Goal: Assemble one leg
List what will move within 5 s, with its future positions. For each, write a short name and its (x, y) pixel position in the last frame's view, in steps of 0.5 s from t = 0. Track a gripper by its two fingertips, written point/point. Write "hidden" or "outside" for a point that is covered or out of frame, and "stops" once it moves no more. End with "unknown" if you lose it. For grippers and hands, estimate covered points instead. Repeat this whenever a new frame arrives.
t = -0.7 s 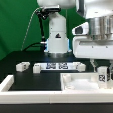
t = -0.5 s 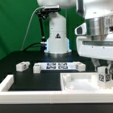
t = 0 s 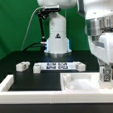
gripper: (104, 71)/(107, 73) (106, 71)/(105, 74) (105, 69)/(109, 75) (100, 70)/outside (97, 71)/outside (98, 72)/outside (101, 72)/(111, 72) (101, 71)/(110, 72) (102, 71)/(109, 73) (105, 71)/(107, 73) (106, 71)/(105, 73)

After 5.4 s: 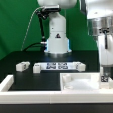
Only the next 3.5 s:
white table leg with tags: (105, 78) (105, 78) (105, 78) (105, 78) (105, 78) (103, 78) stops
gripper: (106, 69)/(107, 75) (102, 69)/(111, 75) (98, 69)/outside (96, 72)/outside (100, 72)/(110, 73) (98, 72)/(107, 73) (95, 72)/(108, 73) (91, 71)/(112, 74)

